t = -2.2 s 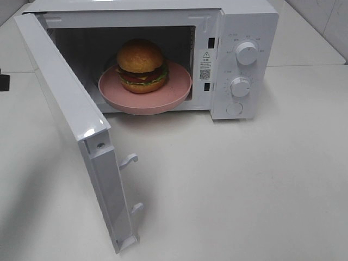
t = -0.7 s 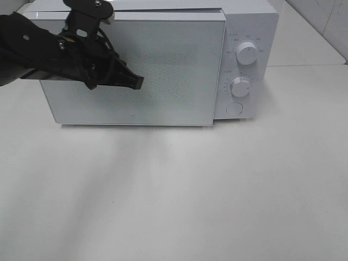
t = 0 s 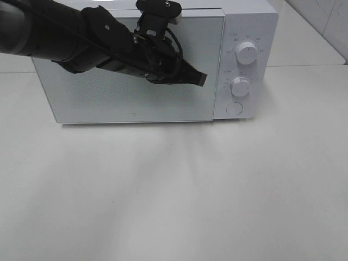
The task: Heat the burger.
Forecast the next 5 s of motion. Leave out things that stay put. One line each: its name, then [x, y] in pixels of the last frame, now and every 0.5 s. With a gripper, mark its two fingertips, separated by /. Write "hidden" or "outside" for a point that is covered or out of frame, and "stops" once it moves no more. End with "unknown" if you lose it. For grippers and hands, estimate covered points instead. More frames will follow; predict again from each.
left gripper: [205, 80]/[182, 66] [204, 91]/[182, 79] [163, 97]/[153, 79] [96, 98]/[104, 71] [28, 99]/[54, 63] outside outside outside outside outside outside

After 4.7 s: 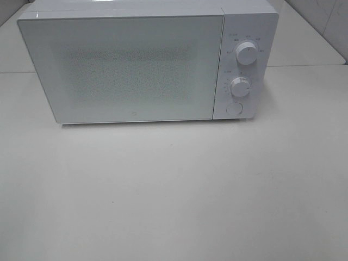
right gripper: outside outside outside [328, 64]/[334, 53] [282, 78]/[291, 66] [226, 94]/[238, 80] [219, 94]/[239, 87] [219, 93]/[244, 88] [225, 90]/[247, 88] [231, 87]/[249, 87] [232, 83]/[247, 91]

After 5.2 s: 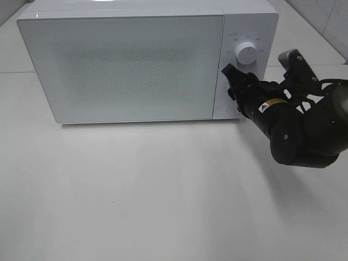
right gripper: [233, 82]/[246, 94] [240, 78]/[240, 97] [235, 76]/[239, 98] [219, 77]/[227, 97] [209, 99]/[222, 114] [203, 140]/[223, 144] [252, 134]/[285, 128] [321, 128]/[339, 123] outside outside outside

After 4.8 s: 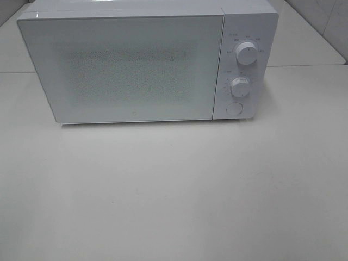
right gripper: outside outside outside outside outside outside outside [331, 76]/[347, 76] [284, 99]/[300, 94] [225, 128]/[240, 116] [228, 122]/[239, 115]

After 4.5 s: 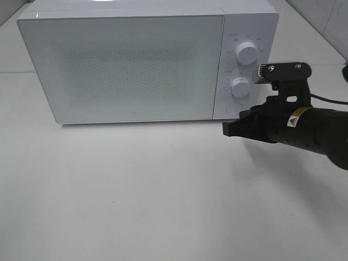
white microwave door: [128, 69] [128, 69] [128, 69] [128, 69] [127, 76] [126, 82] [107, 96] [88, 111] [69, 125] stops
right gripper: [225, 128]/[240, 116] [228, 122]/[239, 115] [230, 115]/[237, 114] [233, 109]/[236, 113] [231, 108]/[234, 113] [229, 108]/[233, 112] [227, 105]/[233, 113] [224, 103]/[234, 115] [222, 101]/[235, 116] [228, 127]/[245, 135] [239, 141]/[261, 160]

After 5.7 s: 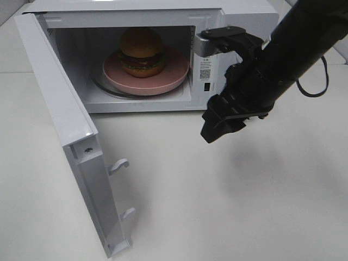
right gripper: [207, 136]/[213, 134] [160, 136]/[174, 136] [142, 128]/[158, 128] [134, 114]/[147, 113] [135, 111]/[147, 110] [136, 112]/[146, 111] [136, 111]/[144, 114] [139, 95]/[141, 110] [139, 92]/[141, 104] [142, 92]/[144, 103] [145, 92]/[146, 101]

